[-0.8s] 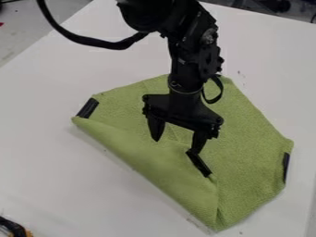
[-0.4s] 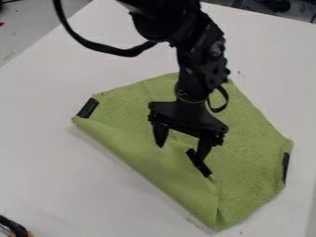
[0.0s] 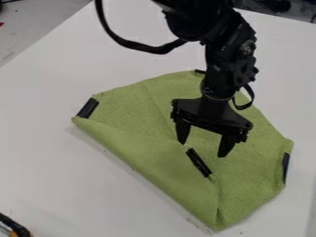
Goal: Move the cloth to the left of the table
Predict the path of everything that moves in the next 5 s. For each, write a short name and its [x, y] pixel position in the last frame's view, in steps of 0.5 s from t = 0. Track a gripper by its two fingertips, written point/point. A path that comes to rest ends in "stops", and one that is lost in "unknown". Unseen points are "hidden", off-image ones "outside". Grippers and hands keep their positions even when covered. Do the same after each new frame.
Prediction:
green cloth with black tape: [190, 145] [190, 145] [189, 146] [186, 148] [171, 151] [156, 154] [152, 156] [150, 158] [149, 159] [144, 160] [141, 161]
black robot gripper: [182, 144]/[220, 157] [182, 157]/[220, 169] [175, 163]/[212, 175] [179, 170]/[194, 177] [158, 174]/[170, 178] [137, 178]/[145, 179] [106, 187]/[140, 186] [117, 186]/[128, 186] [118, 187]/[125, 187] [84, 183]/[91, 182] [63, 180]/[71, 180]

